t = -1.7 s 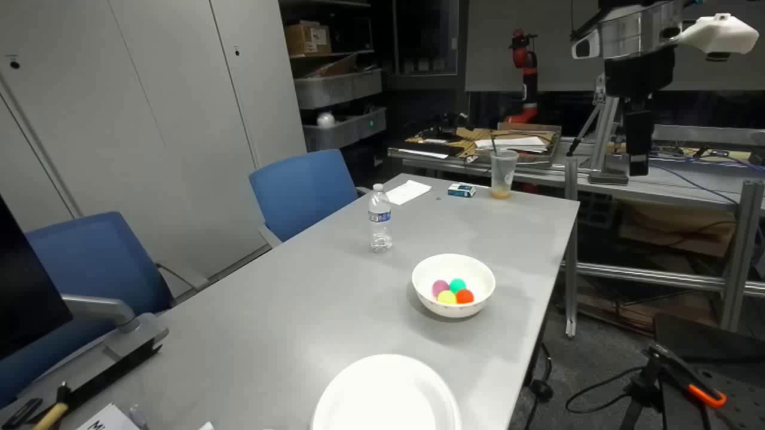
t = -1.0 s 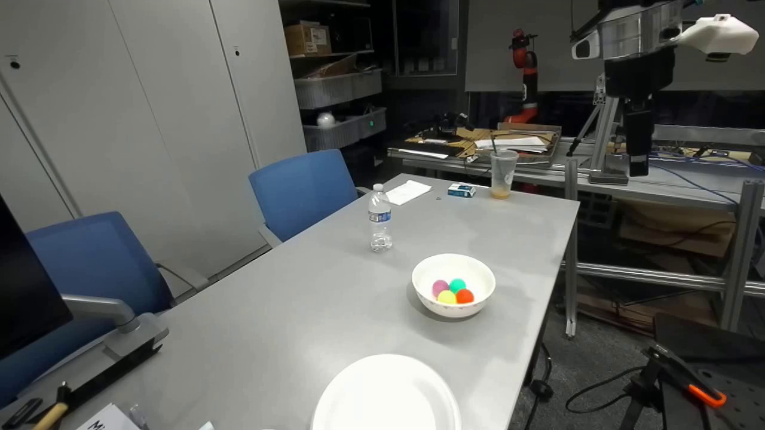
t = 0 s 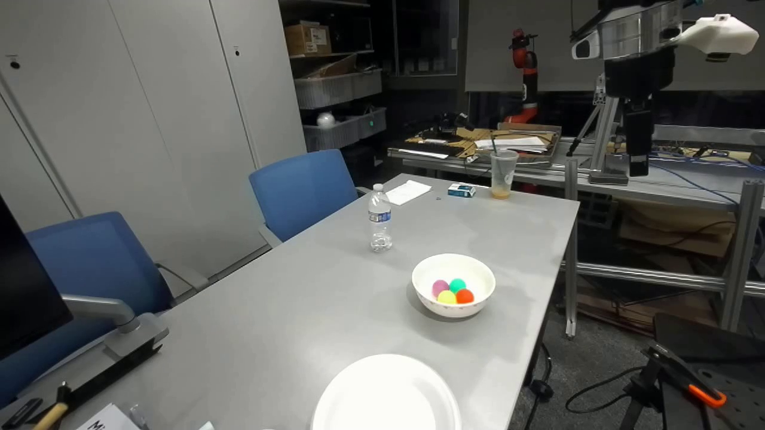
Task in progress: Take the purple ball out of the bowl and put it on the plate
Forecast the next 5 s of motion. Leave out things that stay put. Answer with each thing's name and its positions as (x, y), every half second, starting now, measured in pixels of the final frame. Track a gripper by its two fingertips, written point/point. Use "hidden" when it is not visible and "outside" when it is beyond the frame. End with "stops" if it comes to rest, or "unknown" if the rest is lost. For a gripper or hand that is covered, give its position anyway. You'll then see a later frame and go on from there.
gripper: (638, 151)/(639, 173) (638, 151)/(639, 173) (637, 152)/(637, 174) (619, 153)/(618, 174) (618, 157)/(614, 178) (619, 156)/(615, 178) (595, 159)/(588, 182) (514, 188)/(501, 213) (492, 204)/(477, 227) (492, 204)/(477, 227) (486, 214)/(470, 238)

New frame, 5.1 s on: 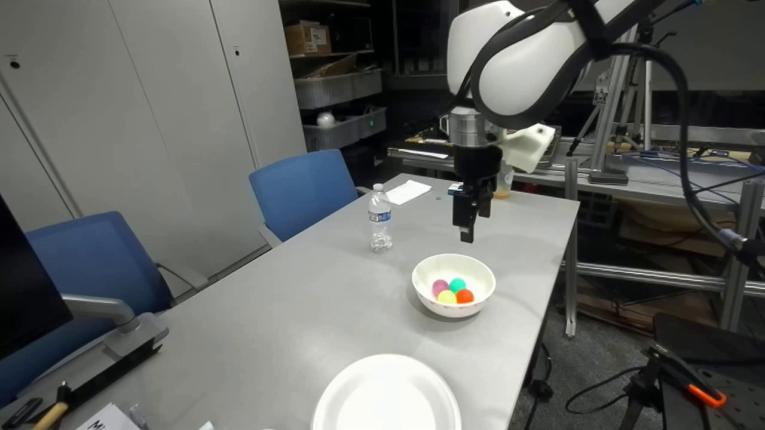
purple ball: (440, 288) (440, 288) (440, 288) (440, 288) (440, 288) (440, 288) (440, 286) (443, 282) (446, 279) (449, 276) (453, 261)
gripper: (483, 218)/(468, 241) (464, 238)/(448, 262) (457, 252)/(441, 274) (453, 262)/(436, 283) (448, 269)/(430, 290) (448, 275)/(431, 296) (448, 273)/(431, 294) (448, 274)/(436, 286) (445, 274)/(438, 282) (449, 273)/(442, 281) (455, 255)/(448, 263)

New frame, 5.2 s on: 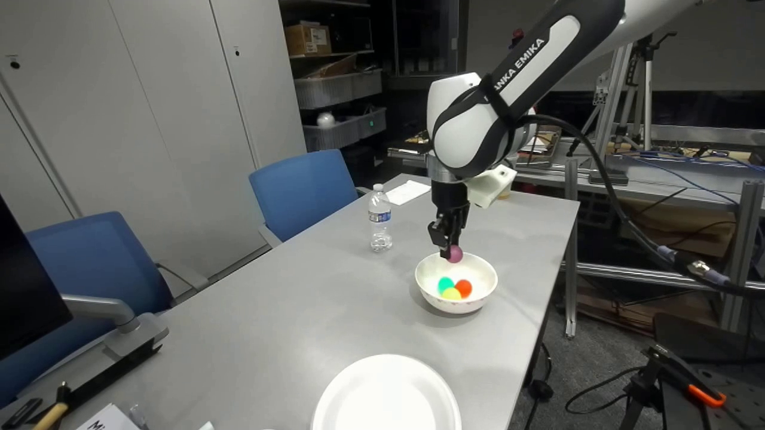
purple ball: (454, 254) (439, 270) (431, 310) (422, 352) (420, 383) (421, 406) stops
gripper: (453, 250)/(446, 257) (436, 261)/(431, 271) (426, 303)/(422, 316) (417, 345)/(414, 362) (412, 381)/(411, 401) (405, 369)/(402, 413) (400, 350)/(396, 399) (407, 321)/(403, 367) (433, 285)/(428, 325) (469, 271)/(470, 307) (493, 250)/(498, 281)

